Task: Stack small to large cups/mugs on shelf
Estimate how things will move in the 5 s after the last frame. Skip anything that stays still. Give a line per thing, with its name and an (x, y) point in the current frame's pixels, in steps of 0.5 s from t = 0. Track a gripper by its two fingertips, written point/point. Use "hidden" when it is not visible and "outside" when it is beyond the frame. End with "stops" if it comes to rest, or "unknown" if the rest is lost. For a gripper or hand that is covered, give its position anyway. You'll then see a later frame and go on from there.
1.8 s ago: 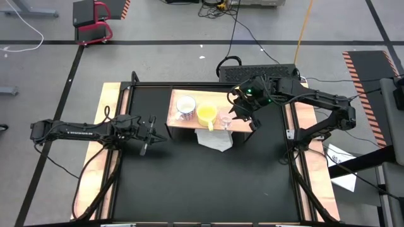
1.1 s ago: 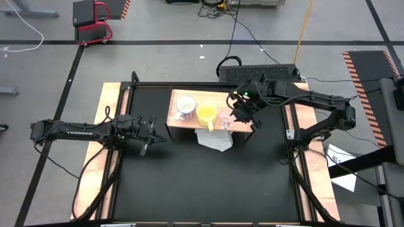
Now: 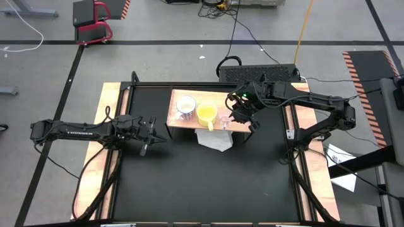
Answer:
clear glass cup: (226, 117) (226, 117) (227, 115) (230, 115) (236, 116) stops
right gripper: (229, 117)/(231, 122) (229, 119)/(230, 120) (230, 116)/(232, 118) (234, 116)/(236, 118) (240, 118)/(242, 119) (243, 119)/(244, 121) (241, 120)/(242, 122) stops

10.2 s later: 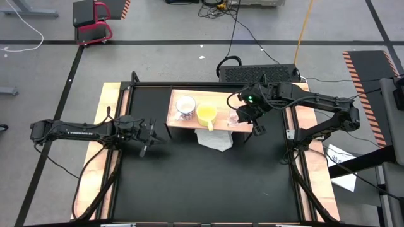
left gripper: (165, 143)/(165, 141) (165, 143)/(165, 141) (165, 143)/(165, 141) (165, 143)/(165, 142) (164, 145)/(164, 143) (163, 144)/(163, 143) (163, 142)/(163, 140) (163, 140)/(163, 139) (158, 143)/(158, 141) (155, 145)/(155, 144) (156, 140)/(156, 139)
right gripper: (237, 121)/(238, 123) (237, 121)/(238, 123) (237, 120)/(239, 123) (238, 118)/(239, 122) (237, 115)/(240, 123) (241, 117)/(243, 122) (252, 121)/(253, 123) (266, 125)/(266, 126) (273, 131)/(273, 132) (274, 132)/(274, 133) (270, 133)/(270, 134)

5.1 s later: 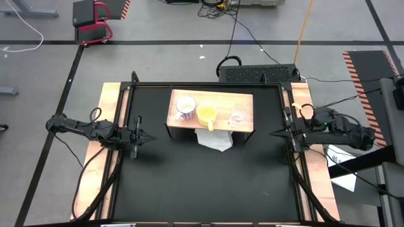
right gripper: (269, 133)/(269, 134) (258, 136)/(258, 137) (254, 142)/(254, 143) (254, 145)/(254, 147) stops

